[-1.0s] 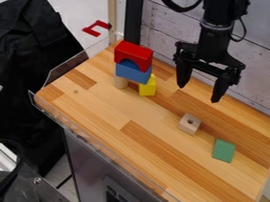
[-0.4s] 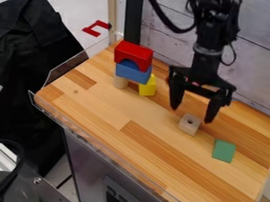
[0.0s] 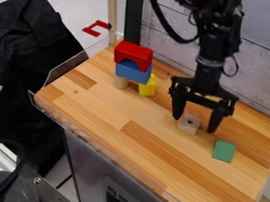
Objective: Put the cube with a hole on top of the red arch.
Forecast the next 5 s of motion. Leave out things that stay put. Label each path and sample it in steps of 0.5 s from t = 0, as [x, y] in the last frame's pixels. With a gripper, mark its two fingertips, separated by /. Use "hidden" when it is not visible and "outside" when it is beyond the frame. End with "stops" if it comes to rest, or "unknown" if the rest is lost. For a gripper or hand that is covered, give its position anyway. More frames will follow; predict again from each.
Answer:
wooden cube with a hole: [190, 124] [190, 124] [194, 126] [200, 106] [191, 75] [155, 50] [133, 41] [130, 43] [131, 47] [132, 50] [131, 50]
black robot gripper: [176, 119]/[210, 132] [177, 123]/[209, 136] [182, 124]/[208, 135] [188, 105]/[212, 114] [178, 73]/[202, 82] [143, 50]/[167, 56] [120, 43]/[144, 47] [117, 44]/[141, 48] [118, 47]/[141, 52] [119, 50]/[142, 56] [118, 50]/[141, 56]

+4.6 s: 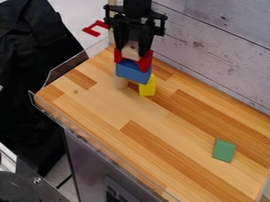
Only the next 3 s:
wooden cube with a hole: [132, 51] [131, 50] [131, 49] [132, 48] [134, 47] stops
black robot gripper: [119, 50]/[142, 56] [118, 50]/[140, 56] [117, 49]/[141, 54] [118, 47]/[144, 52] [118, 45]/[148, 50] [122, 41]/[155, 47] [141, 26]/[177, 38]

